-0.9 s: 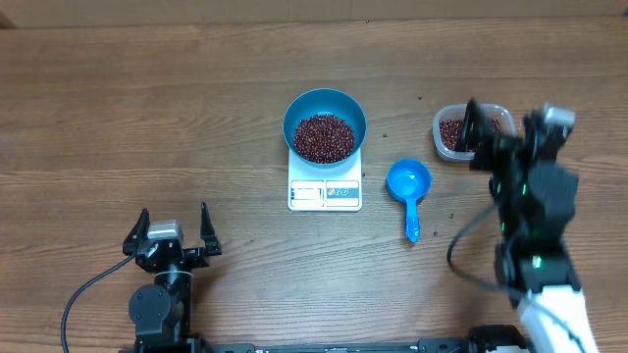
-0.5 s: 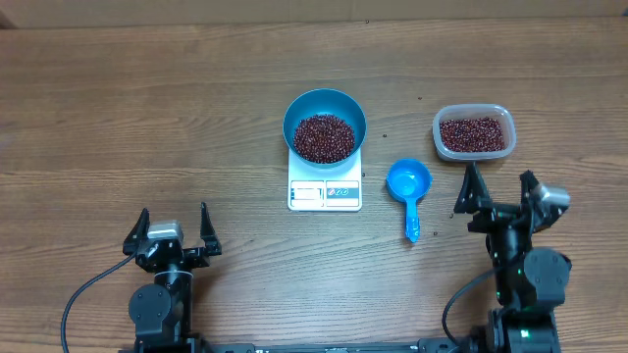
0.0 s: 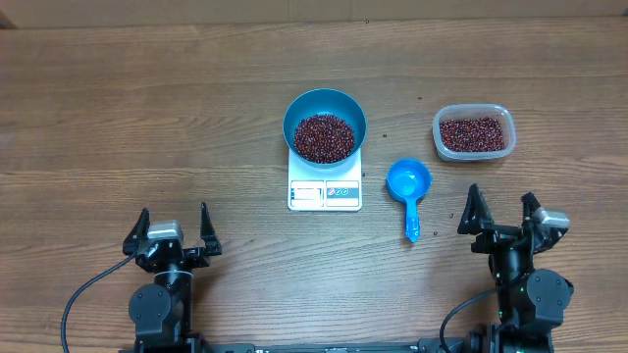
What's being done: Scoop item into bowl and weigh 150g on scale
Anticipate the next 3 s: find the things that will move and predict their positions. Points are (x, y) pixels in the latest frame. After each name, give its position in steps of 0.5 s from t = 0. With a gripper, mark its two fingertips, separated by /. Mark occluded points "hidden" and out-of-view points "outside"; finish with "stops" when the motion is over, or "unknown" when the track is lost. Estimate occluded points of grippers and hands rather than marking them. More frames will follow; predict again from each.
robot's right gripper: (474, 189)/(524, 195) (466, 199)/(516, 202) stops

